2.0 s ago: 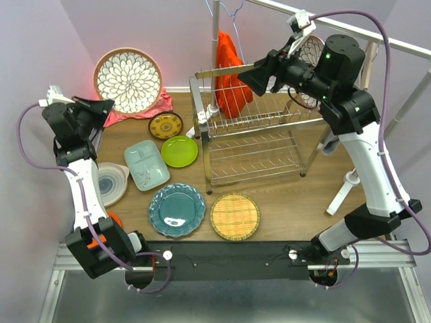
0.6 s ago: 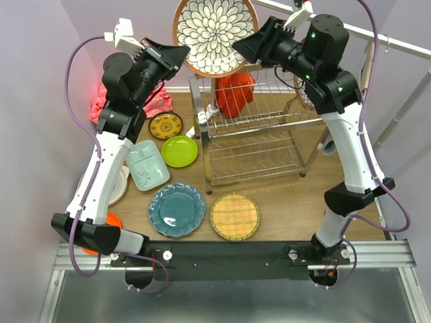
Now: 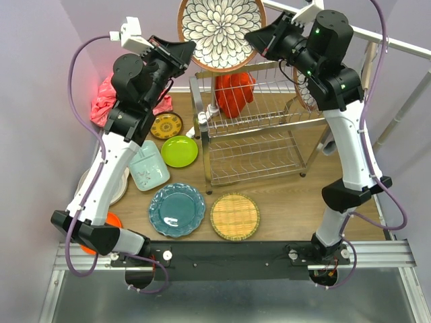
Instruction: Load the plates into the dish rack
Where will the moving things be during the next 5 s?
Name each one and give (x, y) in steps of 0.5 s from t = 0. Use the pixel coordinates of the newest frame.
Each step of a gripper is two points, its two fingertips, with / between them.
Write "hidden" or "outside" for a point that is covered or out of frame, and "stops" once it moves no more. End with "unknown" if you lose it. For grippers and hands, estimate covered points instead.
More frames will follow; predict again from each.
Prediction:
white floral plate with brown rim: (222, 28) (232, 22) (265, 21) (275, 35) (280, 41) (272, 46) (285, 47) (290, 47) (290, 52) (293, 60) (298, 65)
robot's left gripper: (192, 42)/(192, 42) (189, 42)/(199, 36) (147, 45)/(162, 41) (128, 75)/(145, 69) (118, 90)/(136, 81) (116, 93)/(134, 85) (114, 95)/(132, 86) (114, 99)/(132, 91) (115, 102)/(133, 94) stops
robot's right gripper: (248, 35)/(249, 35) (261, 25)/(262, 25) (295, 21)/(296, 21) (304, 40)/(305, 40) (310, 42)/(310, 42) (300, 47)/(301, 46) (312, 47)/(312, 47) (320, 46)/(321, 46) (318, 51)/(319, 51) (319, 57)/(320, 57) (327, 60)/(328, 60)

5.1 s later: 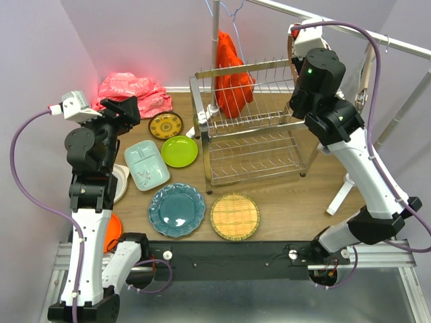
white floral plate with brown rim: (300, 66) (301, 69) (304, 71) (306, 72) stops
robot's left gripper: (116, 104)/(133, 96) (115, 104)/(133, 96) (115, 104)/(133, 96) (116, 104)/(133, 96) (118, 104)/(136, 97) (117, 104)/(134, 97) (117, 105)/(135, 98) (118, 107)/(137, 101) (119, 117)/(138, 111) (125, 125)/(143, 119) (138, 129)/(155, 124)
robot's right gripper: (328, 61)/(329, 61) (326, 69)/(327, 69) (326, 71)/(327, 70) (326, 70)/(330, 70) (316, 66)/(336, 65) (327, 46)/(360, 46) (312, 40)/(353, 33) (294, 44)/(333, 30) (265, 53)/(298, 34) (241, 74)/(265, 50) (235, 77)/(258, 53)

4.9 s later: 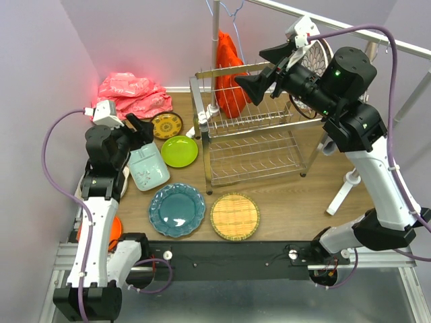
small yellow patterned plate with dark rim: (166, 125) (166, 125) (166, 125) (166, 125) (166, 125) (163, 125) (149, 107) (145, 79) (164, 51) (190, 42) (200, 41)
robot's left gripper: (134, 129)/(152, 123) (143, 131)/(156, 126) (146, 121)/(155, 118) (146, 128)/(154, 125) (150, 131)/(152, 130) (147, 125)/(147, 125) (133, 111)/(133, 111) (118, 83)/(118, 83) (135, 54)/(135, 54) (163, 47)/(163, 47) (174, 48)/(174, 48)
robot's right gripper: (235, 76)/(258, 53) (234, 79)/(256, 56) (229, 87)/(250, 68) (228, 86)/(250, 67) (229, 85)/(250, 67) (229, 86)/(251, 68) (230, 85)/(252, 67) (220, 78)/(240, 61) (204, 64)/(221, 53) (206, 55)/(222, 50) (220, 46)/(220, 46)

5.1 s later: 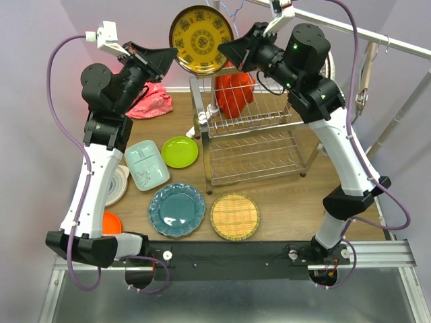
small yellow patterned plate with dark rim: (201, 40) (223, 27) (274, 31) (288, 55) (291, 72) (291, 80) (293, 85) (294, 90) stops
robot's left gripper: (175, 48)/(175, 48) (165, 47)/(174, 45) (129, 75)/(144, 72) (124, 95)/(140, 91) (123, 98)/(139, 94) (123, 99)/(138, 94) (122, 99)/(137, 94) (122, 99)/(138, 95) (125, 103)/(141, 99) (132, 113)/(148, 111) (143, 129)/(158, 128)
robot's right gripper: (221, 46)/(221, 46) (236, 32)/(236, 32) (299, 35)/(300, 35) (300, 64)/(301, 64) (305, 76)/(305, 75) (306, 82)/(306, 82) (304, 83)/(310, 82) (295, 67)/(321, 63) (269, 75)/(299, 58) (247, 119)/(260, 89) (249, 161)/(249, 129)

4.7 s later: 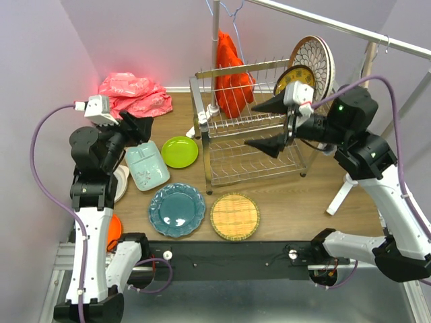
woven bamboo plate: (235, 217) (235, 217) (235, 217) (235, 217) (235, 217) (235, 217) (233, 213) (229, 211) (224, 208) (214, 201) (203, 196)
robot's left gripper: (136, 119)/(152, 117) (146, 131)/(160, 130) (151, 140)/(164, 139) (154, 148)/(167, 147) (155, 153)/(168, 151) (156, 154)/(168, 153) (157, 155)/(169, 154) (168, 170)/(178, 169) (178, 190)/(184, 185) (181, 202)/(188, 194) (185, 197)/(187, 194)
robot's right gripper: (245, 141)/(251, 109) (250, 171)/(247, 141) (255, 209)/(242, 186) (266, 225)/(249, 208) (263, 236)/(246, 220) (257, 237)/(244, 222) (252, 232)/(247, 226) (244, 222)/(244, 222) (238, 215)/(238, 215) (231, 209)/(231, 209) (215, 207)/(215, 207)

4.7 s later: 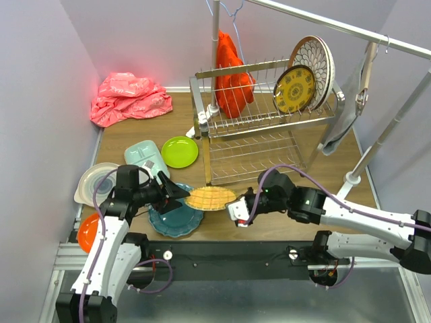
woven bamboo plate: (210, 199) (200, 195) (189, 192) (180, 187) (174, 178) (185, 175) (192, 173) (199, 151) (223, 115) (271, 67) (285, 63)
robot's left gripper: (182, 203)/(189, 194) (185, 195)/(185, 195) (177, 195)/(177, 195) (168, 176)/(168, 176) (158, 170)/(158, 170) (170, 169)/(170, 169) (174, 165)/(174, 165) (164, 147)/(177, 167) (95, 109)/(127, 128) (113, 111)/(139, 119) (119, 116)/(144, 124)
robot's right gripper: (225, 206)/(225, 206) (212, 212)/(212, 212) (212, 215)/(209, 197) (199, 201)/(202, 178) (198, 168)/(209, 148) (199, 170)/(205, 151) (202, 160)/(202, 160) (206, 148)/(206, 148) (238, 101)/(238, 101) (291, 56)/(291, 56) (302, 61)/(302, 61)

